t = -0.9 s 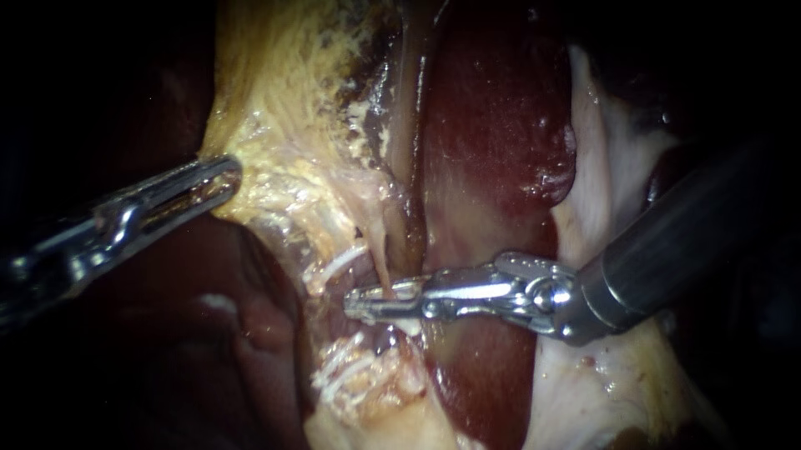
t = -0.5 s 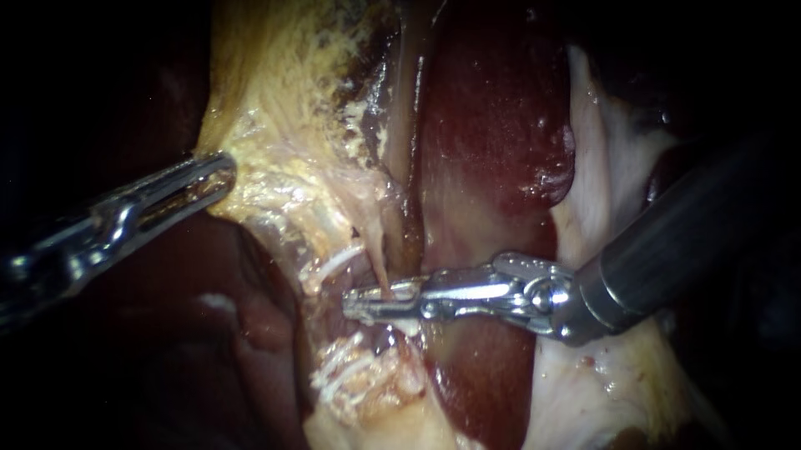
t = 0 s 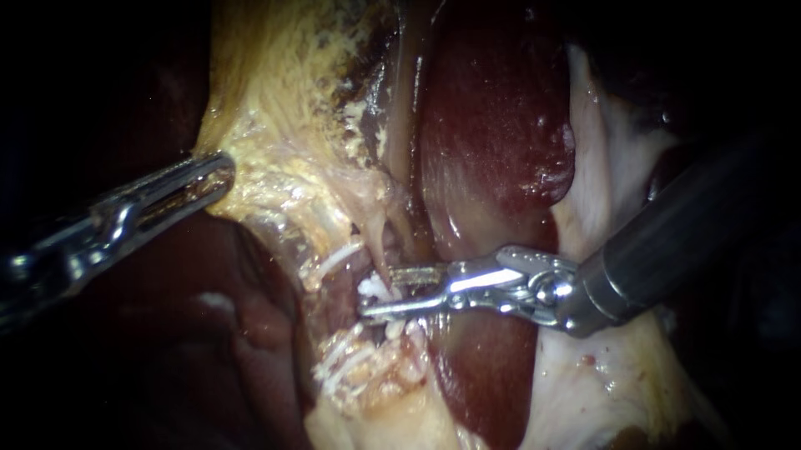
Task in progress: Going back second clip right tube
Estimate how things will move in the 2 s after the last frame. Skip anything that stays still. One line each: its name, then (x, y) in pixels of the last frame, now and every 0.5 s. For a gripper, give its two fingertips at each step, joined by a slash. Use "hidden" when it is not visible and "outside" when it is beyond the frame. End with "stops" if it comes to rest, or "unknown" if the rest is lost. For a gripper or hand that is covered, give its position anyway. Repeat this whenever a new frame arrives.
white surgical clip: (382, 291) (380, 306) (379, 300) (379, 304) (392, 307)
yellowish gallbladder: (300, 115) (300, 115) (300, 115) (300, 115) (322, 120)
left gripper: (227, 157)/(232, 175) (227, 157)/(232, 175) (227, 157)/(232, 175) (225, 157)/(230, 176) (263, 165)/(267, 184)
right gripper: (374, 274)/(362, 312) (347, 306)/(335, 351) (402, 262)/(397, 315) (451, 204)/(452, 283) (474, 202)/(479, 283)

